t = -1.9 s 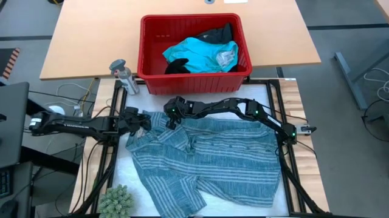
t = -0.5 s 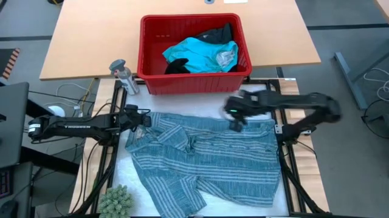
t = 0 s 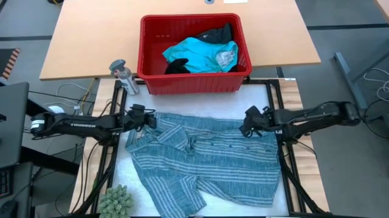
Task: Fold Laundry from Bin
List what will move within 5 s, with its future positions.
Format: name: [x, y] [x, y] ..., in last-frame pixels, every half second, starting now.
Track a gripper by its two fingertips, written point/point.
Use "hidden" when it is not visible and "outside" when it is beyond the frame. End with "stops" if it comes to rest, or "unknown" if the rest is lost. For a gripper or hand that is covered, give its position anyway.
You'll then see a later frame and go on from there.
blue striped shirt: [204, 159] [204, 159] [204, 159] [198, 158] stops
left gripper: [150, 125]/[151, 119] [154, 127]/[155, 122] [154, 127]/[154, 124] [144, 126]/[145, 124] [143, 126]/[143, 124] [143, 126]/[143, 124] [143, 126]/[143, 124] [143, 126]/[144, 124] [143, 126]/[144, 124] [145, 127]/[147, 123] [148, 129]/[154, 122]
right gripper: [242, 132]/[240, 127] [237, 131]/[236, 128] [235, 131]/[234, 128] [233, 129]/[232, 126] [231, 126]/[230, 122] [227, 132]/[225, 126] [224, 135]/[222, 129] [227, 137]/[225, 131] [232, 139]/[230, 133] stops

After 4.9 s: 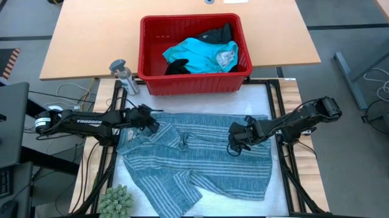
left gripper: [148, 129]/[154, 122] [149, 131]/[156, 124] [150, 133]/[158, 126] [151, 132]/[160, 127] [151, 132]/[159, 127] [151, 130]/[156, 128] [150, 129]/[153, 128] [149, 129]/[152, 128] [148, 130]/[151, 128] [150, 129]/[154, 127] [158, 129]/[166, 127]

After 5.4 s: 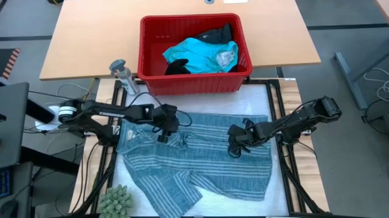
left gripper: [162, 131]/[171, 133] [168, 131]/[176, 135] [167, 131]/[174, 136] [169, 131]/[176, 136] [170, 132]/[177, 138] [171, 135]/[177, 141] [172, 137]/[177, 141] [173, 139]/[175, 141] [170, 136]/[172, 138] [164, 132]/[165, 134] [158, 129]/[160, 130]

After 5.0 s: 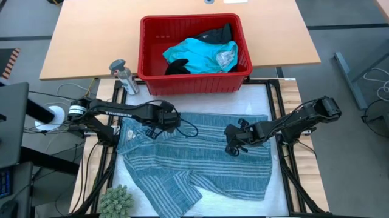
left gripper: [158, 129]/[160, 130] [158, 126]/[160, 127] [159, 123]/[161, 124] [158, 124]/[162, 124] [157, 124]/[162, 124] [147, 130]/[154, 127] [146, 133]/[152, 130] [145, 134]/[152, 130] [144, 135]/[150, 130] stops
right gripper: [226, 139]/[224, 134] [217, 134]/[216, 131] [211, 128]/[211, 125] [210, 128]/[210, 126] [209, 128]/[209, 126] [210, 128]/[210, 126] [211, 129]/[211, 127] [211, 129]/[211, 127] [212, 130]/[212, 128] [212, 130]/[212, 128] [209, 130]/[209, 128]

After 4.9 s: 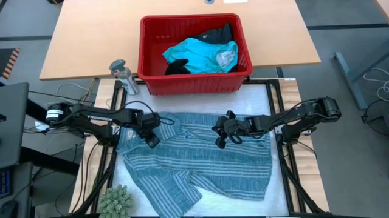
left gripper: [145, 136]/[149, 133] [144, 136]/[147, 133] [144, 135]/[146, 134] [143, 135]/[145, 133] [142, 137]/[144, 136] [139, 139]/[141, 136] [134, 137]/[136, 134] [136, 136]/[139, 132] [138, 132]/[143, 127] [139, 129]/[145, 124] [141, 130]/[147, 124]
right gripper: [212, 130]/[212, 128] [197, 130]/[196, 127] [186, 130]/[185, 128] [178, 132]/[177, 129] stops

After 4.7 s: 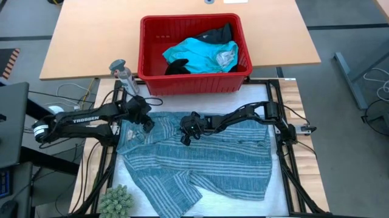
left gripper: [139, 128]/[145, 122] [141, 129]/[147, 124] [141, 126]/[147, 121] [141, 128]/[147, 124] [142, 129]/[147, 126] [144, 130]/[148, 128] [146, 127]/[149, 126] [148, 125]/[150, 124] [149, 123]/[151, 122] [148, 122]/[152, 120] [145, 123]/[150, 119]

